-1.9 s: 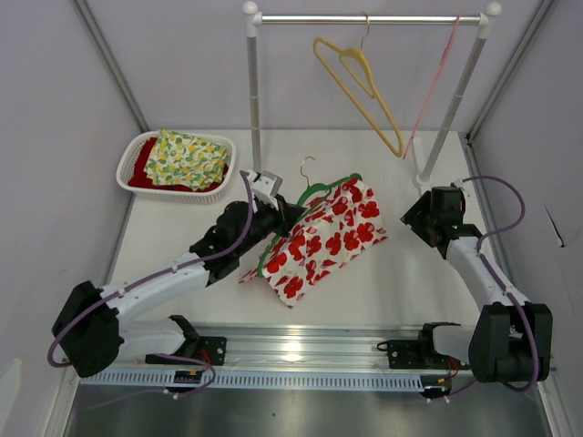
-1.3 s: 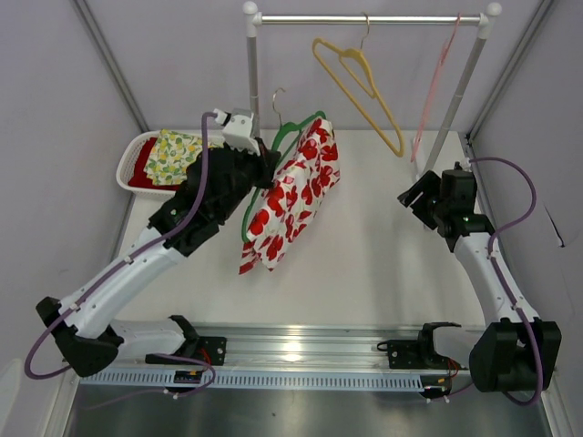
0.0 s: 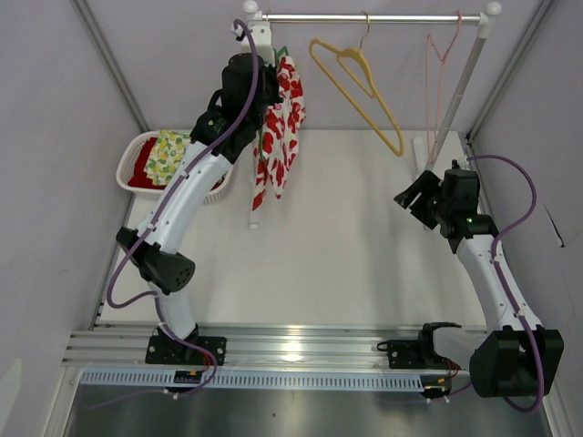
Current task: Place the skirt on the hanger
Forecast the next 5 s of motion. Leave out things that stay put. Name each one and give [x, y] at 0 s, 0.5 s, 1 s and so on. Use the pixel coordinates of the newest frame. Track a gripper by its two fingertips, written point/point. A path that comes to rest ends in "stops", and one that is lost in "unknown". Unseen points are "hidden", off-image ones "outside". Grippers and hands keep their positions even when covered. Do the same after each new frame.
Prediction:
robot's left gripper: [271, 76]/[271, 76] [269, 82]/[285, 83] [233, 84]/[263, 85] [179, 126]/[203, 115] [181, 174]/[201, 162] [189, 189]/[210, 179] [190, 179]/[207, 172] [192, 182]/[204, 177] [197, 181]/[197, 181] [187, 155]/[187, 155] [176, 135]/[176, 135]
robot's right gripper: [397, 198]/[413, 210] [395, 201]/[411, 213] [394, 200]/[410, 212] [390, 207]/[406, 218] [388, 214]/[404, 225] [388, 216]/[404, 226] [386, 219]/[402, 229] [386, 219]/[401, 228] [388, 220]/[398, 226] [387, 220]/[395, 226] [383, 218]/[391, 223]

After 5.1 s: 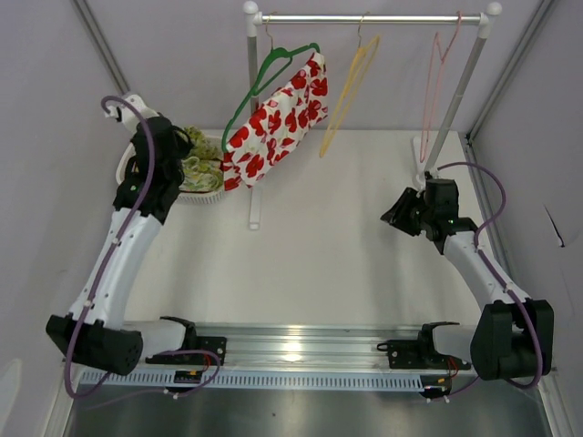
green hanger: [271, 85] [273, 86] [276, 89] [282, 89] [286, 89] [286, 87] [286, 88] [286, 88] [284, 89] stops
lemon-print skirt: [190, 163] [189, 179] [199, 241] [270, 247] [312, 244] [312, 244] [312, 244] [312, 244] [314, 242] [330, 228] [327, 215]
robot's left gripper: [173, 133]/[173, 133] [154, 124]/[154, 124] [175, 144]/[175, 144] [329, 204]/[329, 204] [325, 246]/[345, 251] [296, 287]/[319, 288] [304, 300]/[326, 297] [307, 307]/[327, 303] [318, 299]/[320, 299] [290, 256]/[290, 256] [267, 183]/[267, 183]
robot's right gripper: [383, 217]/[391, 222] [378, 214]/[387, 218] [367, 218]/[376, 221] [377, 218]/[387, 222] [384, 229]/[400, 236] [383, 236]/[400, 243] [382, 235]/[392, 239] [386, 236]/[389, 237] [390, 234]/[392, 235] [404, 220]/[405, 220] [411, 162]/[412, 162]

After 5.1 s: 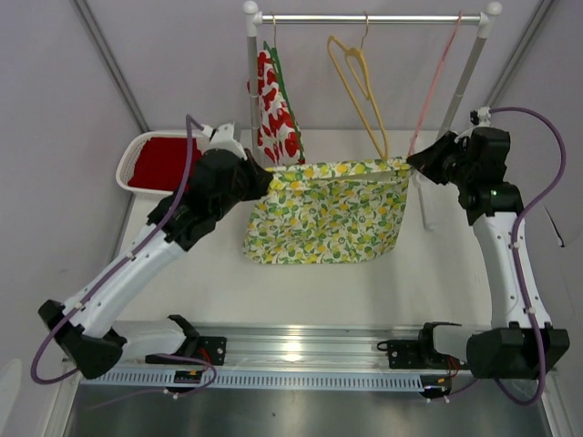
lemon-print skirt: [326, 212] [327, 196] [326, 234] stops
pink wire hanger: [435, 87] [435, 85] [435, 89] [436, 86] [437, 86] [437, 86] [437, 91] [437, 87] [440, 92] [438, 82] [448, 86]
robot's left gripper: [270, 175]/[270, 175] [277, 159]/[277, 159] [270, 274]/[282, 275] [262, 234]/[283, 237] [287, 171]/[312, 176] [339, 78]/[377, 76] [343, 87]/[379, 82] [347, 102]/[363, 100] [327, 95]/[355, 91] [314, 112]/[343, 112] [296, 140]/[323, 143]
robot's right gripper: [411, 158]/[412, 159] [419, 147]/[420, 148] [397, 247]/[411, 264] [396, 237]/[409, 251] [410, 192]/[423, 203] [411, 202]/[423, 211] [408, 209]/[421, 217] [406, 214]/[418, 222] [400, 217]/[412, 224] [414, 136]/[435, 137] [343, 77]/[369, 70]

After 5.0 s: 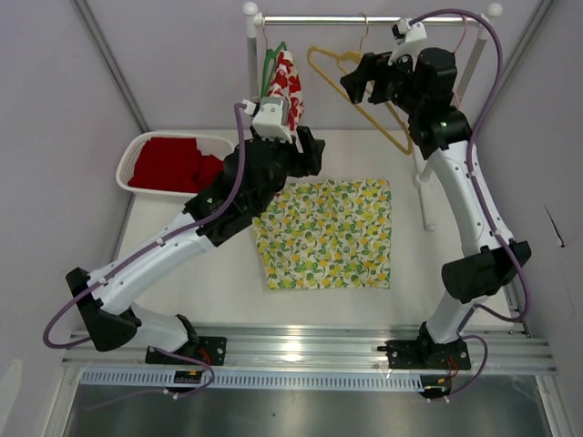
yellow hanger: [361, 88] [356, 84] [350, 80] [348, 81] [351, 84] [354, 81] [362, 86] [378, 103] [370, 171] [361, 242] [364, 244]
pink wire hanger: [448, 86] [451, 89] [451, 89] [451, 91] [450, 90] [449, 91] [447, 93] [440, 89] [439, 89] stops
robot's left gripper: [296, 139]/[323, 142] [293, 148]/[319, 153] [290, 154]/[315, 160] [287, 159]/[312, 165] [286, 161]/[312, 168] [284, 164]/[309, 172] [285, 174]/[309, 184] [282, 182]/[305, 192] [247, 258]/[270, 257] [250, 274]/[273, 266] [263, 253]/[263, 253]
robot's right gripper: [344, 79]/[371, 72] [344, 70]/[365, 65] [340, 86]/[349, 84] [349, 63]/[363, 60] [344, 66]/[359, 61] [352, 63]/[353, 63] [361, 65]/[362, 64] [382, 77]/[383, 77] [368, 197]/[369, 197] [358, 224]/[359, 224] [364, 224]/[365, 224]

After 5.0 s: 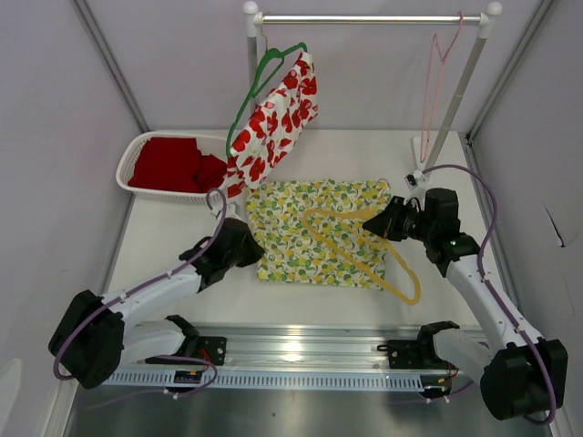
lemon-print skirt: [320, 233] [313, 238] [310, 243] [308, 248] [309, 248] [309, 248] [309, 248] [309, 247] [308, 250] stops
yellow hanger: [364, 244] [351, 255] [315, 281] [305, 283] [297, 293] [295, 294] [295, 294] [295, 292] [299, 287] stops
robot's left gripper: [262, 250]/[262, 250] [238, 246]/[259, 242] [248, 243]/[265, 242] [251, 264]/[266, 264] [238, 266]/[252, 264] [229, 283]/[244, 279] [231, 284]/[247, 280] [242, 276]/[242, 276] [239, 273]/[239, 273] [232, 283]/[232, 283] [245, 274]/[261, 272]
robot's right gripper: [364, 225]/[365, 225] [351, 235]/[351, 235] [314, 266]/[314, 266] [302, 262]/[302, 262] [291, 279]/[291, 278] [290, 277]/[291, 276] [290, 276]/[291, 276] [292, 275]/[292, 275] [296, 270]/[296, 269] [302, 271]/[302, 270] [302, 271]/[302, 271]

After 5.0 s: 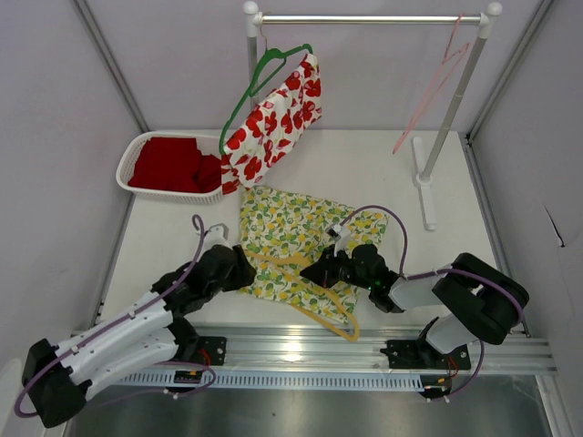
robot's left gripper: [238, 275]/[254, 271] [277, 281]/[294, 287] [285, 289]/[302, 297] [295, 295]/[297, 295] [301, 283]/[301, 283] [295, 286]/[302, 289] [324, 299]/[332, 307] [334, 309]/[342, 322] [337, 306]/[346, 320] [341, 310]/[341, 310] [336, 306]/[336, 306]

